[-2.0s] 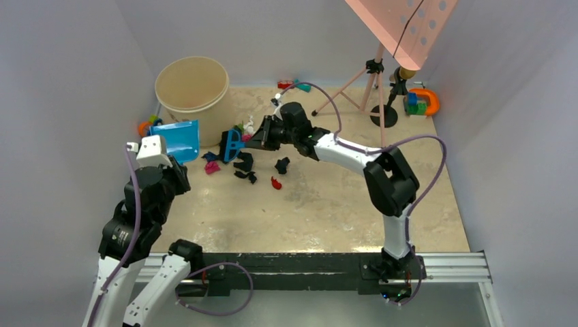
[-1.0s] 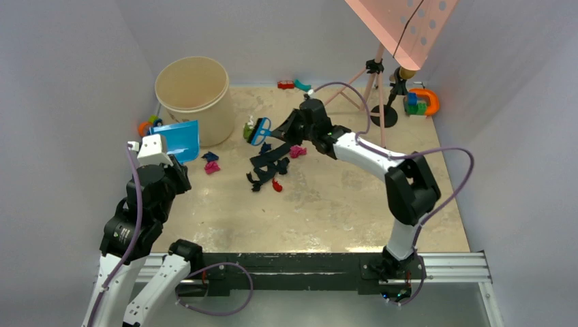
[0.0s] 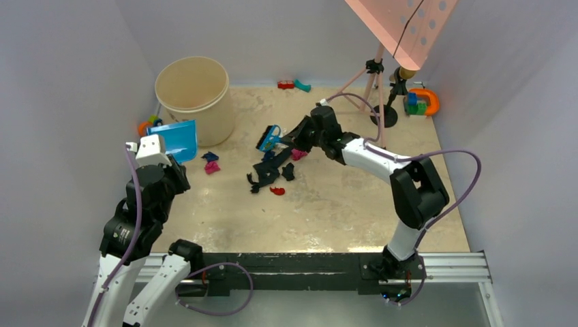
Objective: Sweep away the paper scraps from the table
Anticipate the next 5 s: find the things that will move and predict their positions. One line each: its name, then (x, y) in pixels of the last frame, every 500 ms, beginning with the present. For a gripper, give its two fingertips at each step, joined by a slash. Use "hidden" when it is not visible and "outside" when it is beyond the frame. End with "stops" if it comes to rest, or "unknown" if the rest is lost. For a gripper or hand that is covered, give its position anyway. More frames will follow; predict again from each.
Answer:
blue dustpan: (175, 143) (174, 143) (174, 143) (179, 144) (187, 145) (208, 152) (215, 155) (226, 163) (240, 175) (250, 187) (243, 162)
blue hand brush: (270, 139) (215, 160) (226, 163) (280, 164) (259, 189) (286, 180) (277, 146) (277, 144) (290, 145) (315, 118) (341, 129)
red paper scrap: (277, 191) (277, 191) (277, 191) (277, 191) (277, 191) (291, 191) stops
green paper scrap: (272, 143) hidden hidden (270, 145) (270, 145) (270, 145) (273, 147) hidden (282, 146) stops
pink paper scrap: (212, 167) (215, 168) (227, 169) (266, 167) (266, 167) (272, 169) stops
dark blue paper scrap: (210, 157) (210, 157) (223, 158) (273, 158) (273, 158) (274, 158) (274, 158) (277, 159) (284, 162) stops
small dark blue paper scrap: (268, 155) hidden hidden hidden hidden (283, 153) (283, 153) hidden hidden (293, 154) (293, 154)
white paper scrap: hidden hidden hidden (279, 143) hidden (279, 143) hidden hidden hidden (292, 142) (292, 142)
large black paper scrap: (274, 163) (269, 166) (269, 166) (287, 169) (288, 168) (295, 163) (293, 160) (292, 160) (297, 160) stops
black paper scrap: (288, 172) (288, 173) (288, 173) (302, 178) (302, 178) (315, 176) (318, 175) (318, 174) (323, 177) stops
twisted black paper scrap: (253, 183) (253, 183) (253, 183) (260, 186) (260, 186) (285, 181) (275, 181) stops
robot's left gripper: (177, 167)/(183, 166) (176, 168)/(182, 166) (176, 168)/(182, 166) (182, 167)/(188, 166) (185, 167)/(191, 166) (199, 170)/(205, 169) (205, 173)/(211, 173) (211, 175)/(216, 175) (229, 186)/(234, 186) (237, 200)/(242, 201) (222, 171)/(228, 172)
robot's right gripper: (282, 141)/(282, 141) (231, 158)/(232, 159) (240, 163)/(240, 163) (291, 158)/(292, 158) (270, 183)/(270, 183) (294, 175)/(295, 175) (289, 148)/(289, 148) (279, 145)/(279, 145) (299, 144)/(299, 144) (325, 118)/(326, 118) (343, 127)/(344, 127)

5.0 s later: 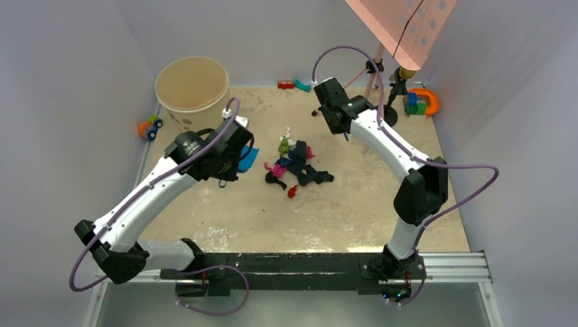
blue dustpan: (243, 161) (249, 188) (260, 189) (265, 193) (266, 198) (270, 204) (277, 202) (284, 201) (283, 200) (278, 197) (276, 191)
blue hand brush: (341, 129) (342, 135) (342, 143) (338, 151) (332, 156) (329, 158) (319, 156) (309, 155) (305, 145) (288, 166) (292, 174)
red paper scrap: (293, 191) (293, 191) (293, 191) (292, 192) (290, 192) (290, 192) hidden hidden hidden (277, 195) hidden
green paper scrap: (284, 145) (284, 145) (284, 145) (284, 145) (284, 145) (284, 145) (284, 145) (284, 145) (280, 147) (269, 151) (269, 151)
pink paper scrap: (309, 154) (309, 154) (309, 154) (309, 154) (308, 154) (308, 154) (308, 154) (308, 154) (301, 160) (285, 175) hidden
large black paper scrap: (299, 158) (299, 158) (299, 158) (298, 158) (298, 157) (297, 157) (297, 158) (296, 159) (295, 163) (289, 179) (283, 185)
black paper scrap: (323, 177) (323, 177) (323, 177) (322, 179) (320, 181) (315, 184) (306, 188) (297, 192) (301, 183) (294, 184) (286, 195)
robot's left gripper: (225, 172)/(231, 173) (235, 201)/(241, 202) (245, 201)/(250, 202) (249, 204)/(254, 206) (249, 205)/(254, 206) (250, 221)/(255, 223) (261, 213)/(265, 215) (266, 209)/(271, 211) (267, 212)/(272, 214) (263, 208)/(268, 210) (261, 201)/(265, 203)
robot's right gripper: (343, 126)/(343, 125) (343, 131)/(344, 130) (344, 138)/(344, 138) (335, 151)/(335, 150) (319, 155)/(320, 155) (339, 159)/(339, 159) (323, 173)/(323, 172) (316, 154)/(316, 154) (317, 134)/(318, 134) (294, 160)/(294, 160) (298, 167)/(299, 167)

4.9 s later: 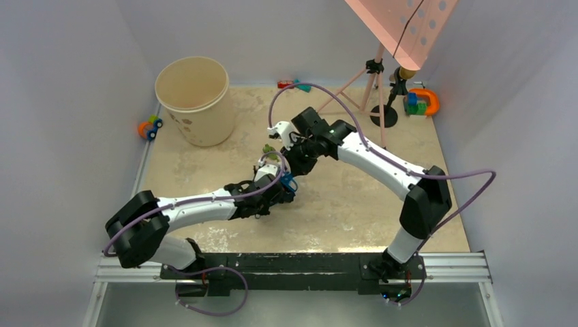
blue dustpan: (275, 192) (277, 184) (265, 162) (242, 123) (214, 85) (209, 64) (221, 57) (220, 117) (210, 148) (210, 154) (211, 154)
blue hand brush: (287, 181) (315, 148) (331, 150) (336, 151) (336, 152) (335, 153) (319, 150) (268, 140) (273, 149) (290, 130) (292, 132)
red paper scrap: hidden hidden (256, 162) (238, 128) (206, 89) (204, 92) hidden hidden hidden hidden hidden
green paper scrap: (269, 151) (269, 151) hidden (270, 153) (270, 153) (270, 153) (270, 153) (270, 153) (284, 158) (298, 162) (299, 163)
pink paper scrap: hidden hidden hidden (258, 162) (258, 162) (258, 162) (258, 162) (258, 162) (271, 167) (277, 171) (277, 171)
pink paper scrap: hidden (278, 177) (266, 153) (242, 113) (202, 79) hidden hidden hidden hidden hidden hidden
small dark blue paper scrap: hidden hidden hidden (256, 144) (257, 144) (257, 144) (257, 144) (257, 144) (280, 148) (295, 150) (296, 150)
large black paper scrap: (283, 187) (284, 177) (272, 152) (249, 111) (210, 72) (199, 83) hidden (204, 98) stops
black paper scrap: (287, 196) (282, 189) (273, 166) (250, 125) (214, 82) hidden hidden hidden hidden hidden hidden
twisted black paper scrap: hidden hidden (257, 154) (236, 120) (202, 79) hidden hidden hidden hidden hidden hidden
robot's left gripper: (260, 203)/(265, 204) (262, 198)/(266, 199) (254, 185)/(259, 186) (230, 144)/(235, 144) (204, 104)/(208, 101) (217, 86)/(216, 81) (215, 71)/(213, 66) (221, 143)/(225, 141) (204, 169)/(209, 169) (206, 176)/(211, 176) (207, 176)/(212, 175)
robot's right gripper: (294, 172)/(295, 172) (328, 148)/(329, 147) (344, 154)/(345, 154) (345, 155)/(346, 154) (345, 156)/(346, 156) (345, 156)/(346, 156) (333, 155)/(334, 155) (277, 134)/(278, 135) (277, 150)/(277, 151) (303, 132)/(304, 132) (301, 131)/(301, 132)

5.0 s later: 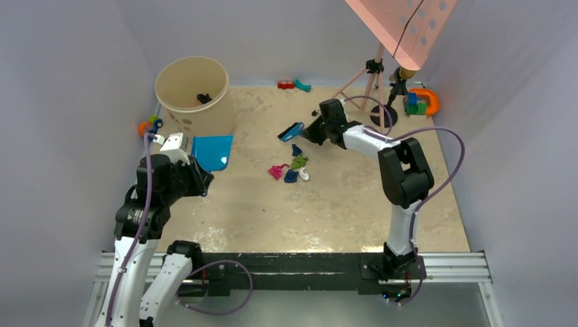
blue dustpan: (211, 154) (213, 154) (217, 156) (232, 167) (260, 184) (273, 198) (281, 203) (289, 199) (290, 199) (283, 200) (276, 196)
blue hand brush: (293, 132) (305, 138) (293, 161) (296, 153) (308, 135) (303, 146) (317, 139) (316, 162) (303, 160) (296, 144) (279, 159)
green paper scrap: (299, 163) (304, 170) (306, 170) (310, 171) (313, 171) (313, 171) (313, 171) (310, 172) (295, 182) (284, 185) (277, 182)
pink paper scrap: (277, 171) (277, 171) (285, 171) (292, 172) (294, 172) (294, 172) (294, 173) (294, 174) (291, 175) (286, 175) (276, 174)
small dark blue paper scrap: (296, 150) (302, 158) hidden (303, 158) (302, 159) (300, 161) (295, 162) (294, 163) (286, 167) (283, 167) (279, 167)
white paper scrap: hidden (301, 150) (300, 150) (300, 150) (299, 152) (293, 156) (286, 160) (280, 162) (276, 160) (275, 161) (265, 166)
white paper scrap: (303, 174) (307, 184) (307, 184) (308, 185) (310, 185) (310, 185) (311, 185) (311, 185) (304, 191) (294, 191) (287, 186)
robot's left gripper: (207, 176)/(212, 175) (208, 176)/(213, 176) (210, 176)/(215, 176) (218, 181)/(223, 180) (249, 200)/(254, 201) (256, 214)/(261, 216) (264, 213)/(268, 215) (271, 209)/(275, 211) (274, 207)/(278, 210) (265, 213)/(269, 214) (260, 210)/(265, 211)
robot's right gripper: (302, 133)/(303, 134) (316, 142)/(316, 142) (283, 167)/(283, 167) (310, 154)/(310, 154) (321, 116)/(322, 116) (308, 137)/(308, 137) (318, 133)/(318, 132) (321, 161)/(321, 161) (307, 160)/(308, 159) (304, 134)/(304, 133) (287, 157)/(287, 156)

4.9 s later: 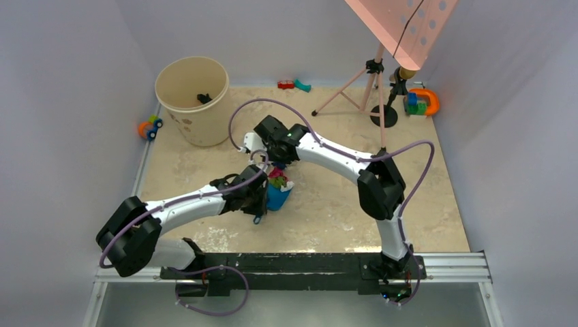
blue dustpan: (276, 196) (273, 193) (270, 189) (265, 164) (248, 121) (217, 85) (207, 62) (197, 63) (219, 98) (242, 135) (264, 170)
blue hand brush: (277, 161) (296, 150) (314, 138) (330, 136) (337, 139) (338, 138) (336, 139) (341, 137) (336, 147) (330, 159) (324, 170)
green paper scrap: (277, 182) (273, 184) (269, 187) (264, 165) (245, 123) (211, 89) hidden hidden hidden hidden hidden
pink paper scrap: (276, 173) (271, 177) (266, 181) (259, 159) (239, 118) (204, 87) hidden hidden hidden hidden hidden
dark blue paper scrap: hidden hidden (271, 182) (268, 157) (248, 115) (209, 83) hidden hidden hidden hidden hidden
small dark blue paper scrap: (280, 166) (274, 171) (268, 176) (261, 153) (241, 110) (200, 79) hidden hidden hidden hidden hidden
white paper scrap: (266, 165) (264, 169) (263, 173) (261, 149) (246, 106) (213, 74) hidden hidden hidden hidden hidden
white paper scrap: (287, 186) (282, 188) (278, 189) (274, 164) (254, 120) (215, 84) hidden hidden hidden hidden hidden
robot's left gripper: (261, 211)/(265, 211) (259, 208)/(263, 209) (258, 204)/(262, 205) (254, 182)/(259, 183) (237, 132)/(242, 132) (207, 101)/(211, 97) (210, 81)/(210, 77) (202, 83)/(203, 78) (247, 140)/(251, 139) (256, 172)/(261, 173) (248, 174)/(269, 176)
robot's right gripper: (286, 155)/(286, 154) (287, 177)/(287, 177) (315, 143)/(315, 142) (340, 140)/(341, 140) (348, 145)/(349, 145) (348, 146)/(349, 146) (344, 147)/(345, 146) (348, 144)/(349, 144) (355, 156)/(355, 156) (339, 173)/(339, 173) (334, 178)/(335, 178)

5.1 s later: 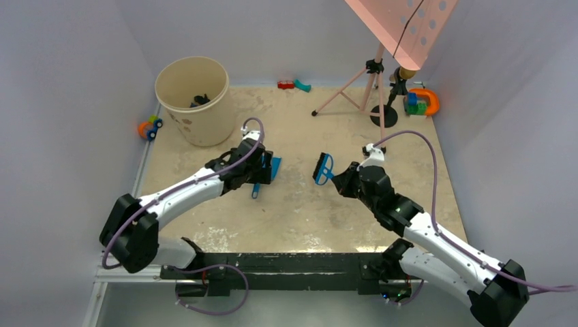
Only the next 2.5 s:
blue hand brush: (324, 170) (328, 150) (329, 164) stops
robot's left gripper: (246, 172)/(268, 175) (240, 177)/(263, 181) (245, 176)/(267, 183) (242, 174)/(265, 181) (234, 173)/(256, 179) unknown
robot's right gripper: (334, 178)/(335, 178) (337, 159)/(337, 159) (331, 146)/(345, 156) (346, 133)/(367, 135) (358, 145)/(382, 144) unknown

